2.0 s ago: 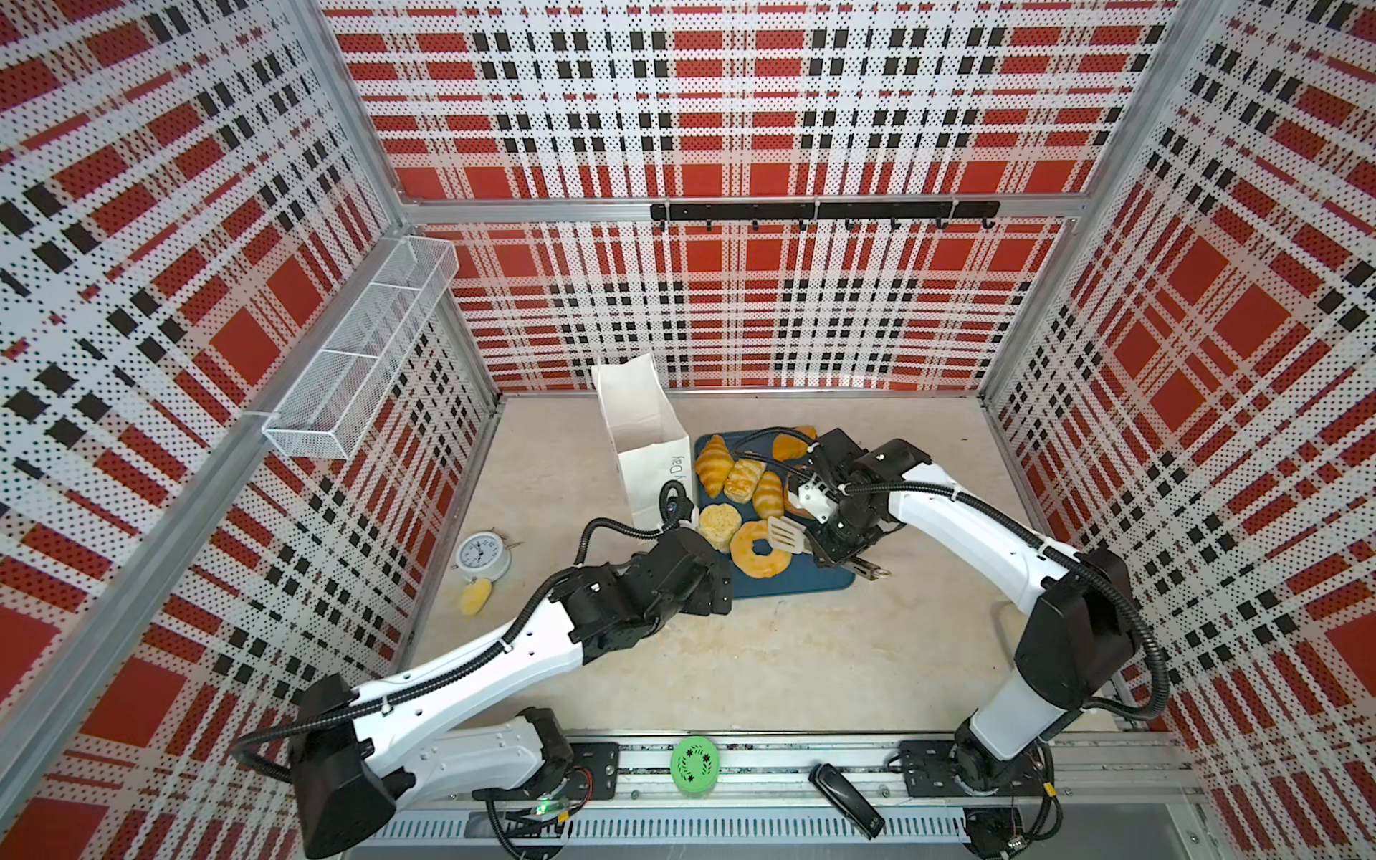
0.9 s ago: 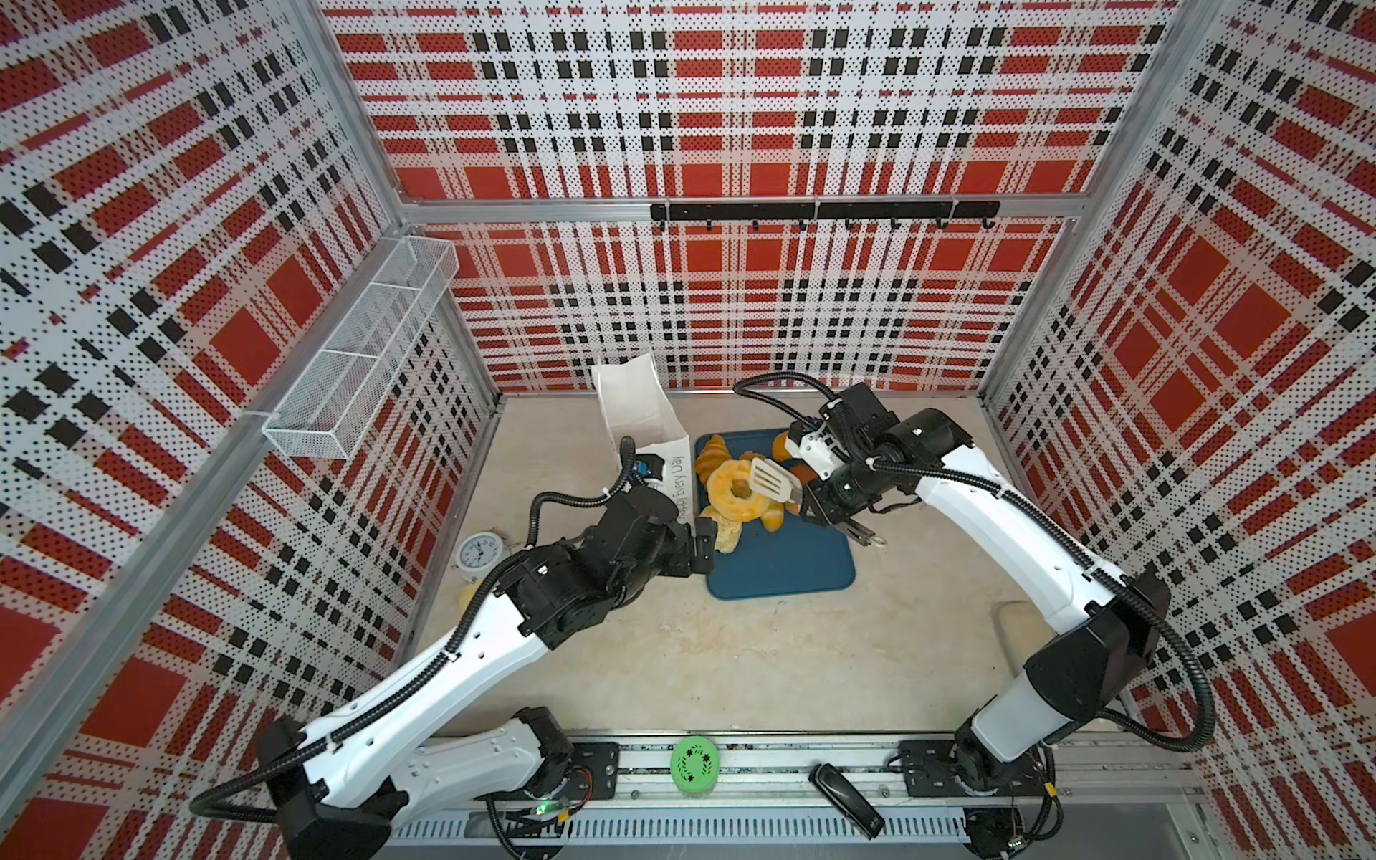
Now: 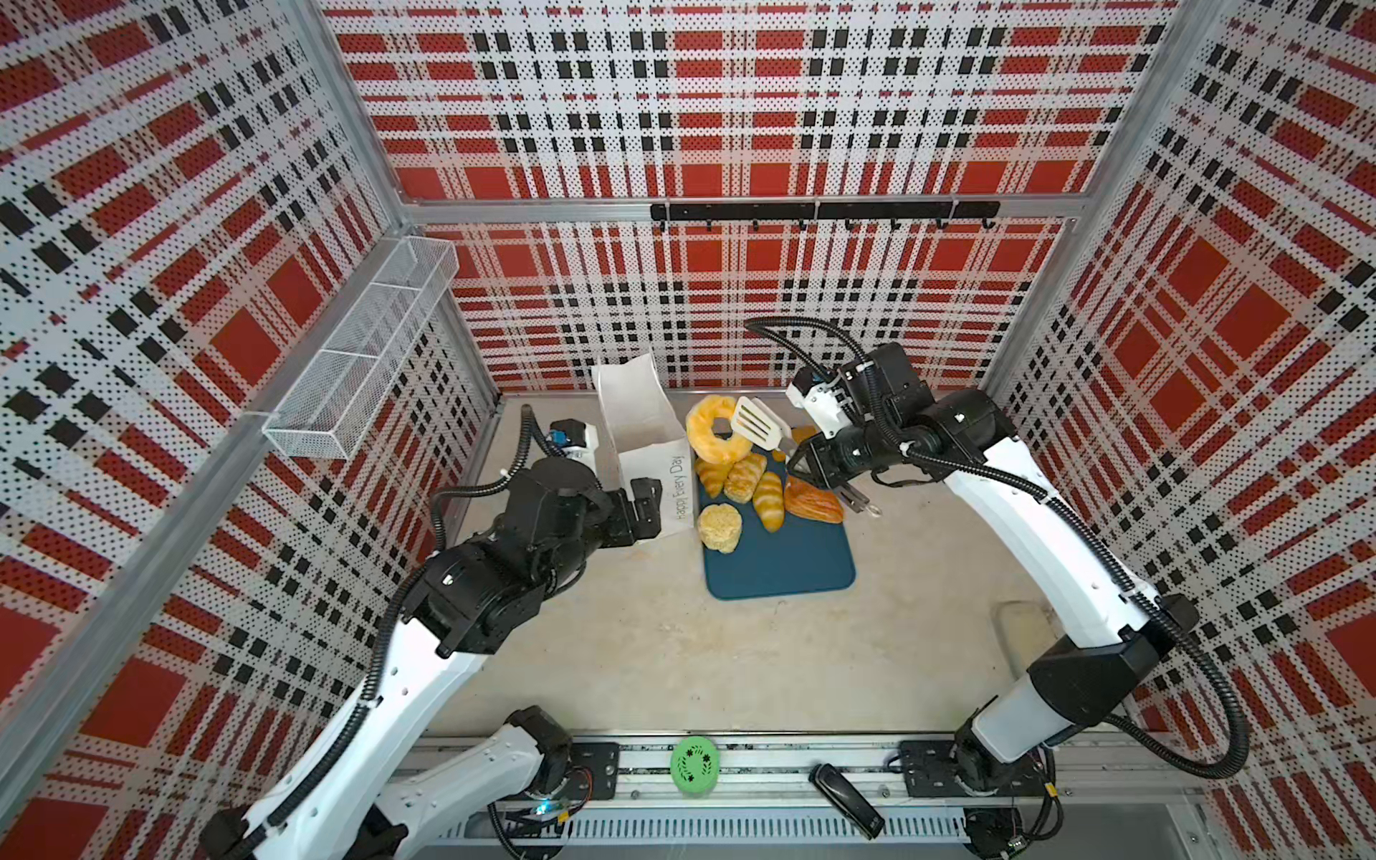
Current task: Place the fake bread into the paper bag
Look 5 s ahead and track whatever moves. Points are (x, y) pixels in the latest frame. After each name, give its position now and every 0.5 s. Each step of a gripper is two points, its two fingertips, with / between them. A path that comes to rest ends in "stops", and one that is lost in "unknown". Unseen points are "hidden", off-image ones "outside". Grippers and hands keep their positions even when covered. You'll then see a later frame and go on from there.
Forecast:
yellow ring-shaped bread: (718, 430) (675, 405) (645, 398) (640, 400) (637, 407) (640, 410) (641, 416) (643, 424) (645, 434) hidden hidden
robot's left gripper: (595, 492)/(657, 486) (565, 481)/(626, 469) (553, 491)/(612, 475) (557, 495)/(615, 479) (556, 496)/(614, 480) (557, 499)/(615, 483) (556, 503)/(614, 487) (555, 508)/(613, 491) (558, 510)/(616, 494) (559, 511)/(619, 497) (568, 517)/(628, 505)
robot's right gripper: (788, 470)/(801, 463) (747, 446)/(761, 437) (712, 440)/(726, 431) (708, 434)/(723, 423) (703, 439)/(718, 427) (708, 437)/(724, 422) (704, 443)/(724, 423) (705, 452)/(727, 428) (711, 449)/(735, 423) (726, 447)/(751, 423) (764, 460)/(790, 440)

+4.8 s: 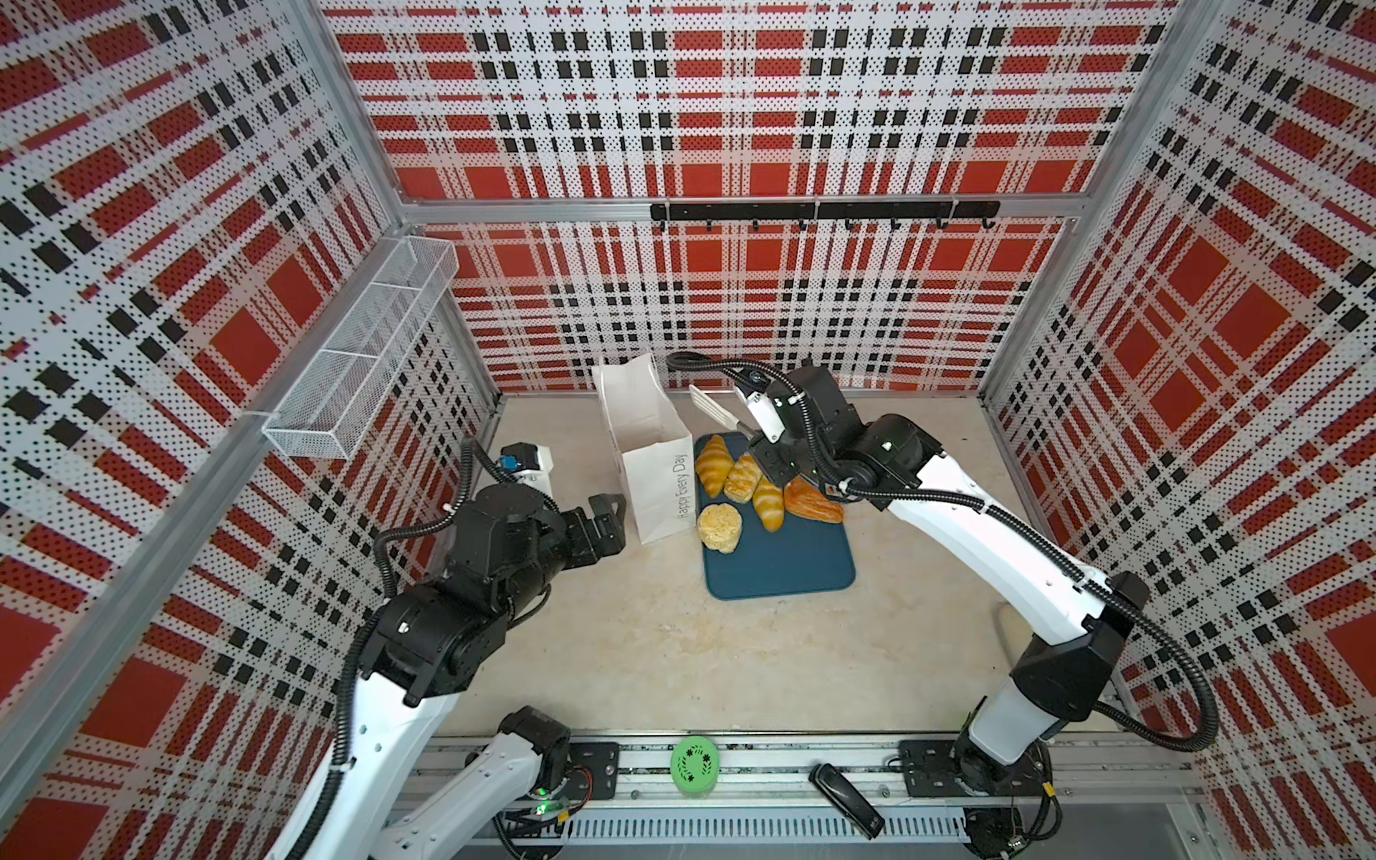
pale round bun: (720, 527) (720, 527) (720, 527) (720, 527) (720, 526) (720, 525) (721, 524) (725, 526) (732, 528) (737, 508) (727, 472)
robot's left gripper: (563, 514)/(623, 501) (574, 526)/(635, 516) (594, 548)/(655, 542) (605, 567)/(665, 561) (614, 580)/(672, 573) (621, 589)/(677, 581) (622, 588)/(679, 580) (622, 588)/(679, 580) (627, 581)/(684, 575) (647, 556)/(705, 557) (650, 511)/(708, 514)
robot's right gripper: (755, 446)/(781, 425) (779, 494)/(805, 474) (790, 542)/(816, 522) (783, 566)/(810, 544) (774, 574)/(801, 552) (761, 563)/(789, 541) (756, 564)/(783, 540) (764, 563)/(782, 546) (774, 568)/(791, 551) (784, 553)/(803, 537) (778, 530)/(797, 513)

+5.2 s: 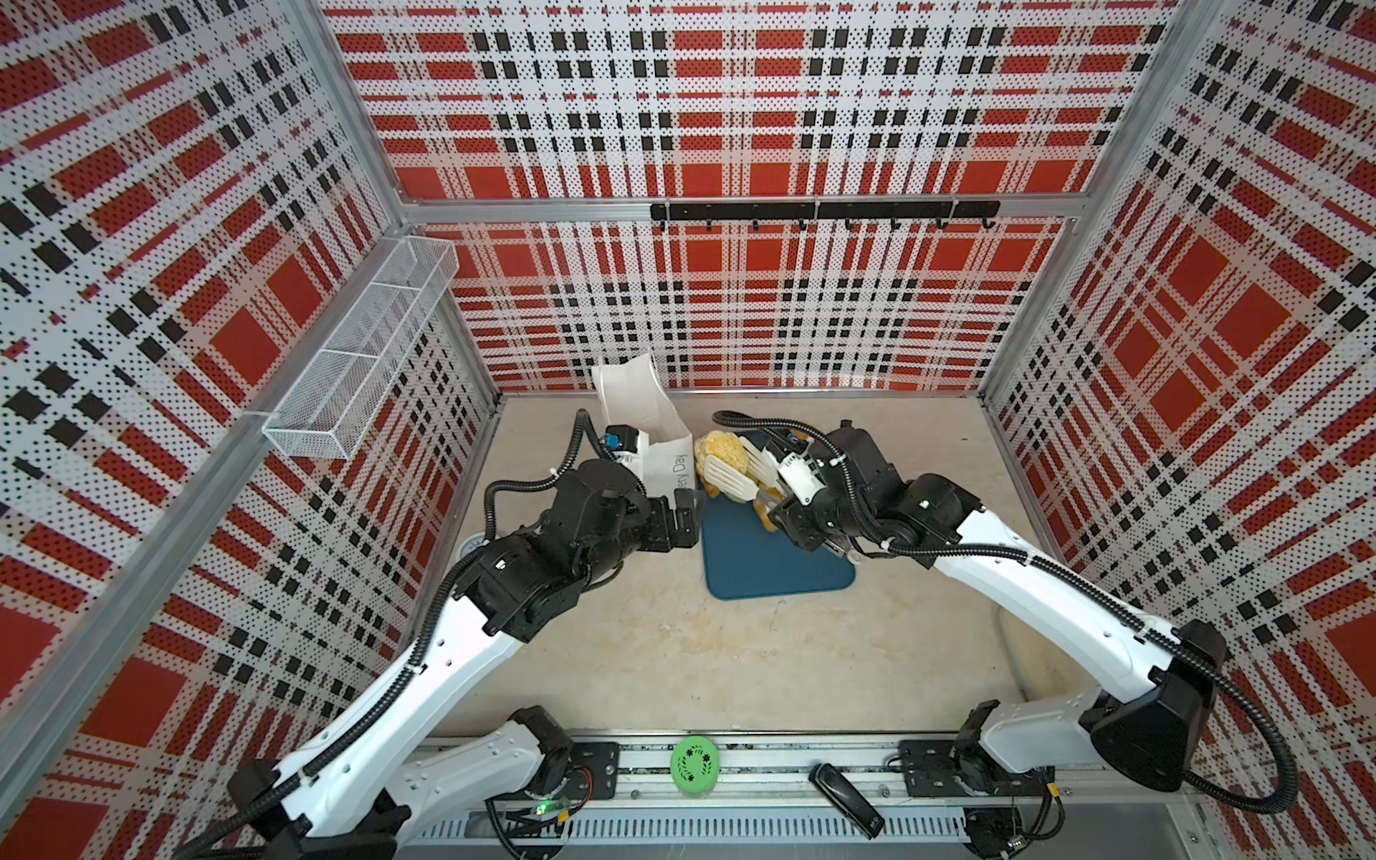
pale round bun: (720, 456) (697, 422) (667, 409) (648, 401) (643, 402) hidden hidden hidden hidden hidden hidden
robot's left gripper: (643, 495)/(701, 497) (618, 477)/(679, 476) (588, 465)/(649, 460) (562, 469)/(622, 458) (561, 485)/(619, 473) (561, 493)/(619, 480) (574, 497)/(634, 490) (604, 502)/(668, 505) (642, 508)/(706, 515) (673, 520)/(734, 527) (697, 539)/(756, 546)
robot's right gripper: (772, 515)/(792, 499) (755, 487)/(775, 470) (718, 473)/(738, 456) (696, 461)/(715, 444) (690, 459)/(712, 440) (692, 462)/(720, 436) (703, 469)/(730, 442) (777, 488)/(807, 461) (834, 516)/(864, 492) (865, 527)/(896, 507) (861, 541)/(890, 523)

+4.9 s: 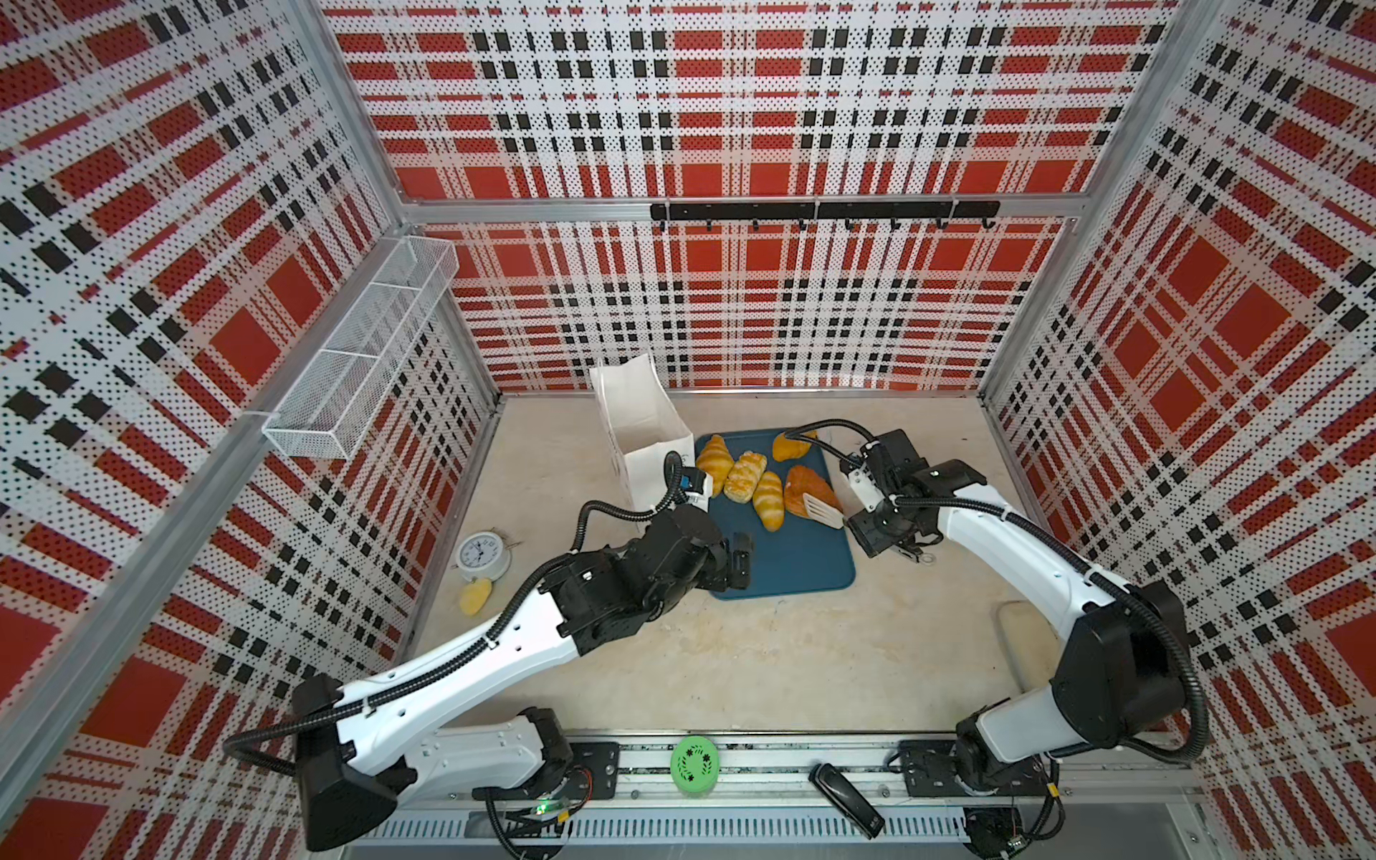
robot's left gripper: (694, 535)/(753, 542) (700, 543)/(759, 550) (703, 542)/(761, 550) (704, 544)/(762, 551) (708, 547)/(765, 555) (712, 549)/(770, 558) (712, 548)/(770, 557) (714, 537)/(772, 547) (712, 534)/(770, 544) (712, 523)/(771, 533) (708, 504)/(767, 514)
robot's right gripper: (861, 539)/(891, 521) (856, 544)/(883, 528) (852, 550)/(875, 534) (858, 544)/(884, 526) (851, 539)/(875, 519) (846, 539)/(868, 518) (849, 535)/(863, 520) (848, 536)/(861, 524) stops

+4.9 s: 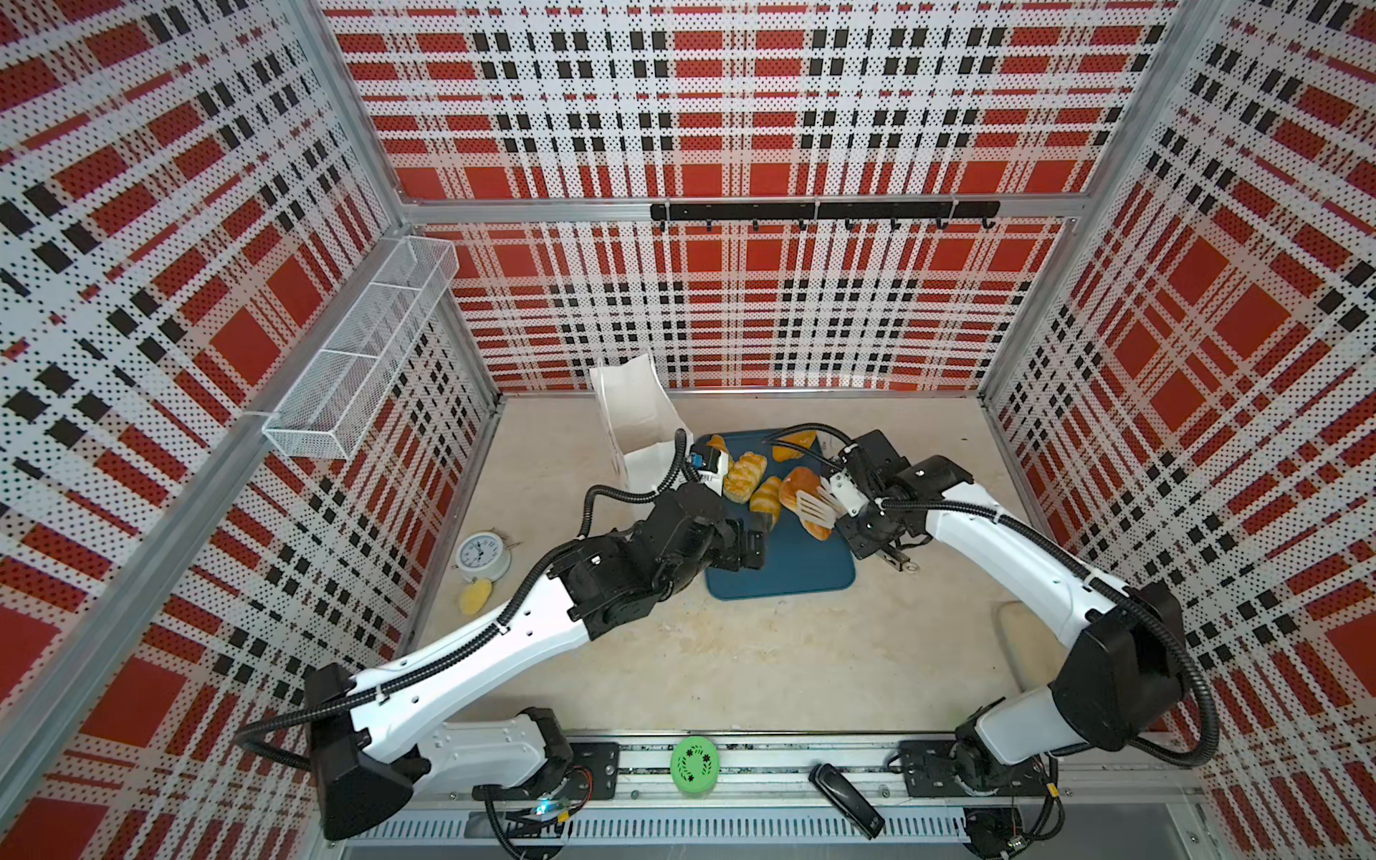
orange-brown triangular pastry: (806, 501) (798, 492) (793, 488) (785, 482) (770, 466) (738, 439) (691, 431) (654, 430) (637, 418) (637, 400) (633, 393)
robot's left gripper: (709, 508)/(768, 518) (696, 500)/(756, 509) (677, 488)/(738, 496) (648, 472)/(711, 478) (612, 464)/(677, 464) (581, 462)/(646, 455) (562, 468)/(624, 455) (552, 482)/(614, 467) (549, 490)/(611, 475) stops
robot's right gripper: (850, 541)/(862, 533) (843, 537)/(856, 530) (838, 535)/(850, 528) (831, 532)/(843, 527) (818, 520)/(831, 515) (794, 500)/(807, 493) (752, 495)/(765, 485) (723, 491)/(734, 479) (708, 474)/(719, 463) (703, 455)/(715, 445) (697, 442)/(709, 432)

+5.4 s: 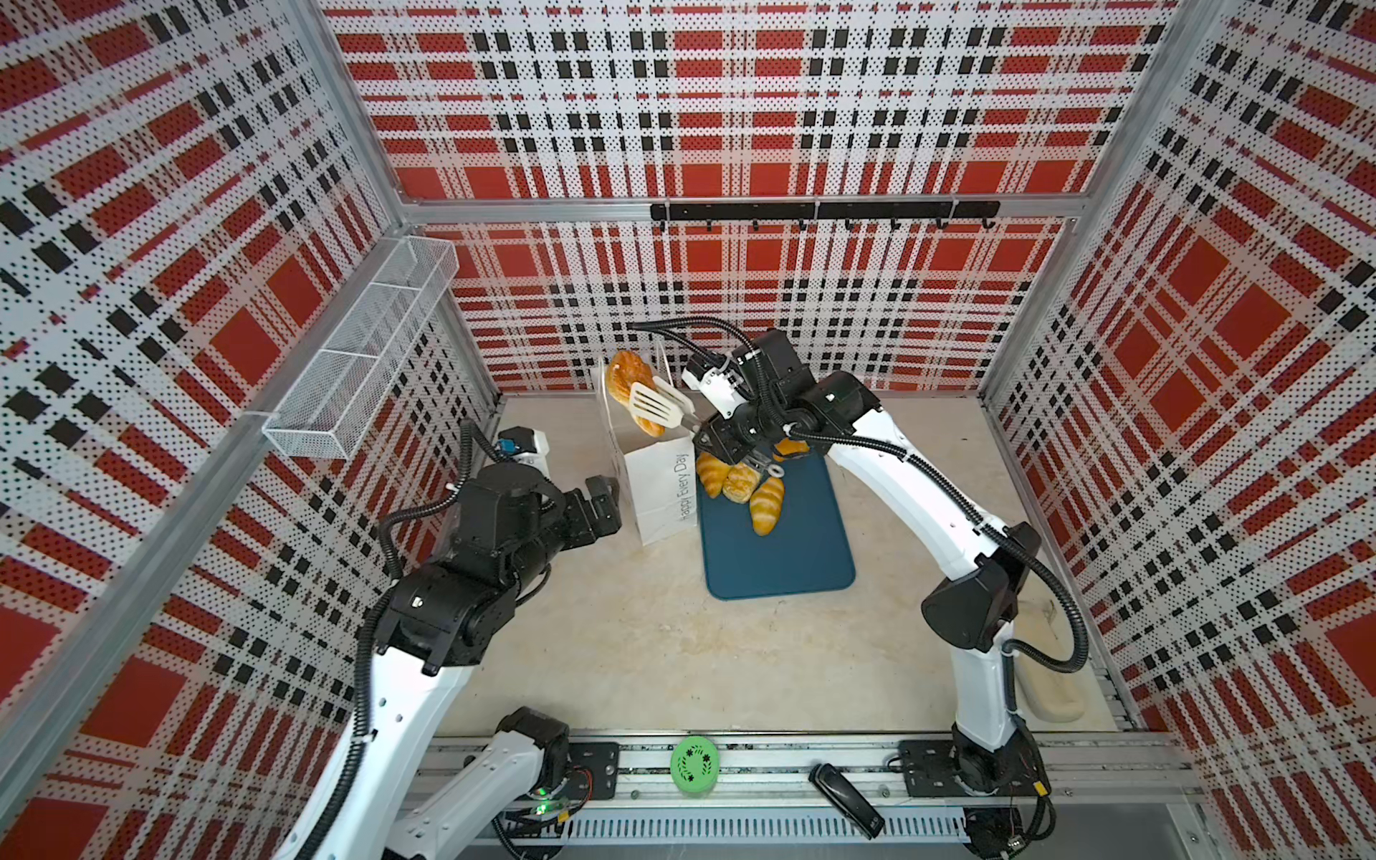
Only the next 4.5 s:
robot's left gripper: (554, 500)/(614, 484) (567, 504)/(626, 490) (567, 504)/(627, 490) (580, 509)/(642, 499) (607, 524)/(669, 519) (636, 540)/(697, 538) stops
robot's right gripper: (698, 441)/(711, 430) (700, 446)/(720, 428) (700, 447)/(724, 426) (729, 450)/(753, 428) (788, 476)/(815, 459) (832, 483)/(859, 482) (818, 487)/(841, 496) (805, 480)/(824, 495) (798, 466)/(811, 483) (798, 461)/(808, 478)

